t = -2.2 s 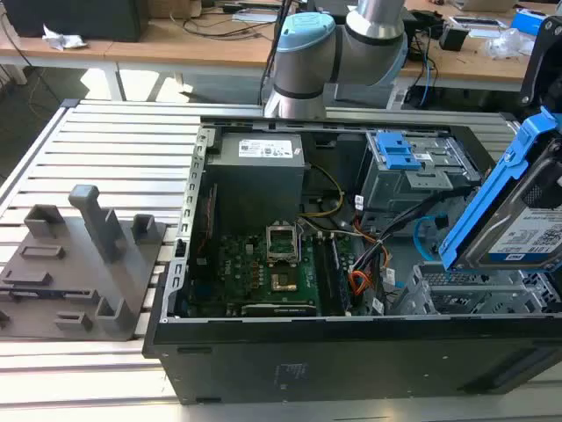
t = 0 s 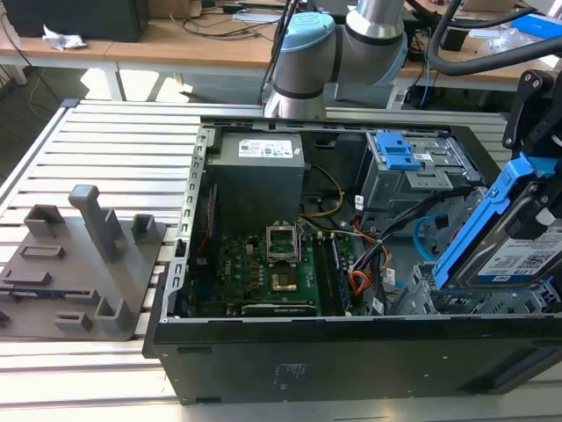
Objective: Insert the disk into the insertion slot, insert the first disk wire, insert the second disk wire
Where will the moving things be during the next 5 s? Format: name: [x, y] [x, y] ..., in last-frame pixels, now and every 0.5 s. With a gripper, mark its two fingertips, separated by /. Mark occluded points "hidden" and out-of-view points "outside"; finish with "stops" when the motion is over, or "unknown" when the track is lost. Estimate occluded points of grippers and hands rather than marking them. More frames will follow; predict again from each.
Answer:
hard disk in blue caddy: [524, 227] [522, 230] [519, 233] [516, 236] [514, 239] [514, 240] [513, 240] [513, 240] [512, 239] [511, 235] [509, 231]
gripper: [503, 205]/[519, 229] [500, 209]/[516, 232] [499, 211]/[514, 235] [496, 214]/[512, 238] [494, 218]/[509, 242] [492, 221]/[507, 245] [491, 223]/[505, 247] [489, 226]/[503, 249] [487, 228]/[501, 251] [490, 222]/[504, 245] [487, 216]/[500, 239]

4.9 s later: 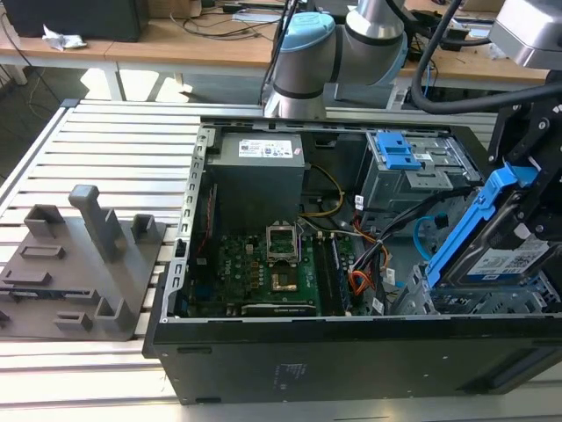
hard disk in blue caddy: [510, 230] [507, 232] [503, 233] [500, 234] [496, 236] [486, 246] [481, 252] [479, 255] [472, 268] [463, 283] [454, 299]
gripper: [487, 217]/[501, 240] [482, 210]/[496, 232] [480, 215]/[493, 237] [479, 218]/[492, 240] [473, 227]/[485, 249] [467, 237]/[478, 258] [462, 244]/[473, 266] [462, 245]/[473, 266] [461, 242]/[474, 269] [461, 242]/[474, 269] [465, 235]/[479, 263]

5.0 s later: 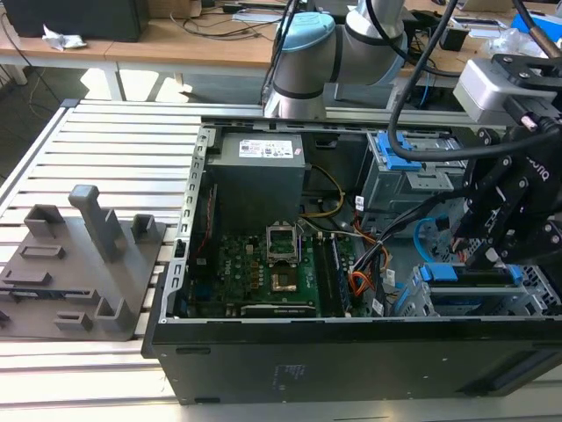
gripper: [465, 235]/[479, 263] [465, 234]/[478, 261] [469, 248]/[470, 249] [470, 255]/[470, 255] [485, 254]/[486, 255] [486, 254]/[487, 255] [487, 254]/[487, 255] [485, 251]/[489, 258] [479, 239]/[490, 260] [465, 212]/[474, 231] [472, 213]/[482, 230]

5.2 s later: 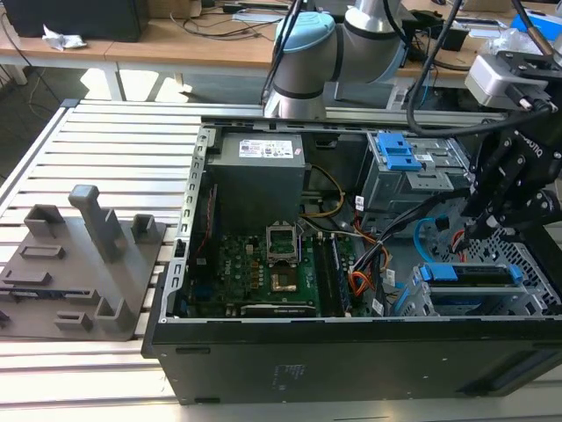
red and orange disk power cable: [458, 244] [458, 244] [458, 244] [458, 244] [459, 246] [460, 247] [461, 249] [462, 250] [463, 252] stops
gripper: [472, 215]/[481, 233] [472, 220]/[481, 238] [472, 223]/[482, 240] [473, 224]/[482, 240] [476, 230]/[478, 234] [476, 230]/[479, 235] [479, 235]/[482, 240] [482, 245]/[485, 250] [486, 253]/[489, 258] [486, 255]/[489, 260] [487, 257]/[490, 262]

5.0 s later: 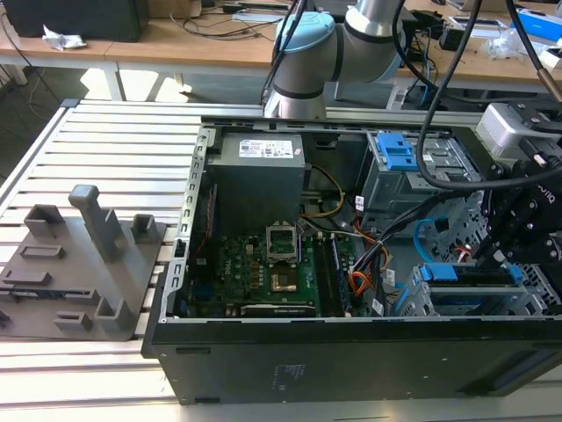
gripper: [487, 257]/[490, 262] [488, 259]/[491, 264] [490, 259]/[493, 265] [491, 261]/[494, 266] [491, 263]/[494, 268] [489, 258]/[497, 273] [495, 249]/[504, 265] [504, 242]/[507, 248] [505, 237]/[505, 238] [507, 233]/[507, 233] [507, 233]/[507, 233]

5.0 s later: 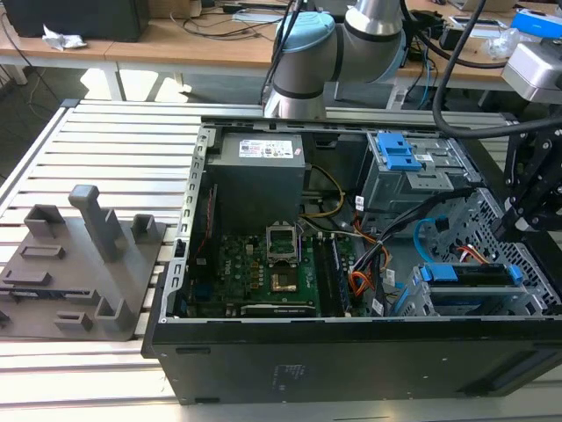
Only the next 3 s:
gripper: [507, 233]/[507, 233] [507, 233]/[507, 233] [503, 228]/[510, 239] [493, 221]/[505, 240] [477, 217]/[488, 236] [455, 214]/[465, 232] [444, 211]/[454, 229]

